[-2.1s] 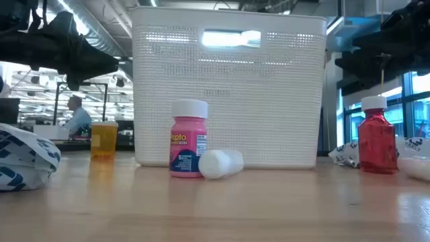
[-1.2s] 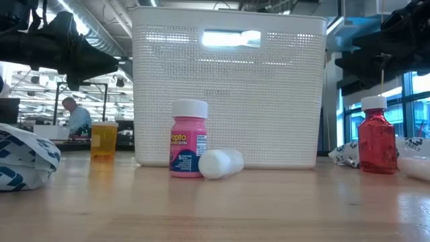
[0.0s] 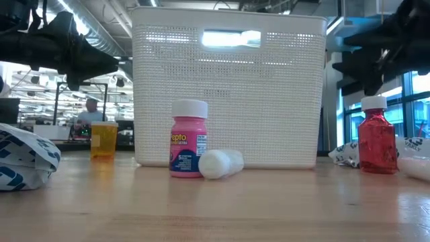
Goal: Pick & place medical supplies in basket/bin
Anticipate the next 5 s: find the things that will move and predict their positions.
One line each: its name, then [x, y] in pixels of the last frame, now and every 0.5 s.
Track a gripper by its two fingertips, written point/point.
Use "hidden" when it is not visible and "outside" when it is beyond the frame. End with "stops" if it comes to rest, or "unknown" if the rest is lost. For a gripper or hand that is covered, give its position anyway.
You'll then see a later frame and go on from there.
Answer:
red medicine bottle with white cap: [377, 136] [377, 136] [377, 136] [377, 136] [377, 136] [377, 136] [377, 136] [377, 136] [377, 136] [376, 123] [371, 62]
right gripper: [333, 66]/[343, 41] [334, 46]/[337, 24] [351, 46]/[341, 17] [375, 64]/[357, 35] [378, 74]/[385, 66] [377, 84]/[389, 83] [374, 94]/[388, 96] [367, 99]/[379, 102] [363, 103]/[376, 104] [369, 108]/[381, 110] outside

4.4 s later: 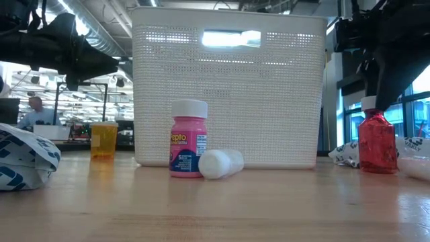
red medicine bottle with white cap: [377, 136] [372, 74] [368, 12] hidden [216, 23] hidden hidden hidden hidden hidden hidden
white gauze roll: [418, 168] [419, 168] [421, 169] [427, 169] stops
right gripper: [369, 108]/[381, 110] outside outside outside [214, 25]/[217, 22] [206, 80]/[210, 79] [206, 99]/[211, 99] [206, 115]/[212, 116] [205, 115]/[212, 117] [203, 108]/[214, 112] [203, 74]/[216, 78]

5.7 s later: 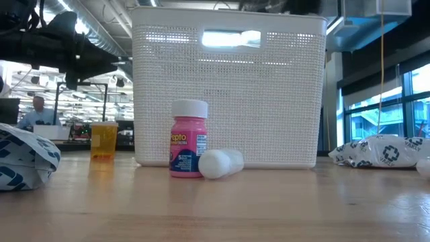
left gripper: [117, 69]/[119, 59] [126, 59]/[128, 51] [135, 49]/[137, 42] [127, 70]/[130, 59] [124, 77]/[127, 61] [123, 78]/[127, 59] [119, 89]/[123, 71] [113, 104]/[116, 92] [103, 120]/[110, 114] [100, 129]/[109, 125] [104, 133]/[111, 128]
right gripper: [269, 10]/[282, 15] [298, 26]/[302, 23] [327, 42]/[322, 31] [333, 46]/[326, 33] stops

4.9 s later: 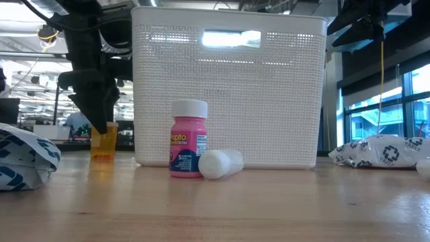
amber pill bottle: [103, 141] [103, 141] [103, 141] [105, 98] [141, 40] [183, 8] hidden hidden hidden hidden hidden
left gripper: [103, 133]/[111, 128] [104, 133]/[110, 128] [104, 133]/[110, 128] [106, 89]/[113, 86] [141, 33]/[147, 32] [184, 15]/[190, 15] [199, 77]/[204, 76] [203, 110]/[208, 108] [203, 118]/[212, 116] [199, 111]/[218, 110] [204, 75]/[225, 75]

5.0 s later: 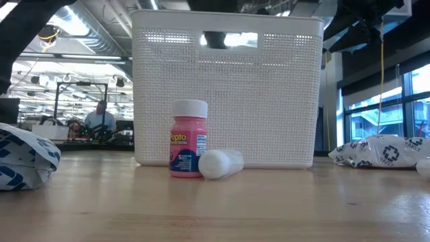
left gripper: [204, 75]/[225, 75] outside outside outside [199, 81]/[236, 79] [201, 76]/[238, 75] [186, 78]/[223, 78] [166, 94]/[209, 98] [178, 104]/[224, 105] [176, 110]/[219, 112] [172, 113]/[211, 118]
right gripper: [329, 51]/[322, 40] [334, 55]/[329, 46] [337, 57]/[333, 48] stops

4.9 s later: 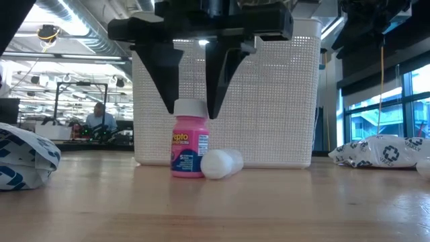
pink Pepto bottle: [190, 138] [196, 110] [229, 2] [230, 12] hidden hidden hidden hidden hidden hidden hidden
left gripper: [172, 114]/[212, 118] [173, 113]/[208, 118] outside [217, 7]/[236, 3] [219, 67]/[236, 65] [224, 110]/[239, 108] [224, 115]/[240, 113] [224, 115]/[240, 113] [218, 123]/[236, 121] [214, 124]/[236, 123] [212, 124]/[236, 123]
right gripper: [337, 57]/[332, 48] [337, 57]/[332, 48] [336, 56]/[331, 47] [331, 53]/[326, 42] [330, 54]/[322, 42] [328, 61]/[319, 53] [325, 67]/[317, 59] stops

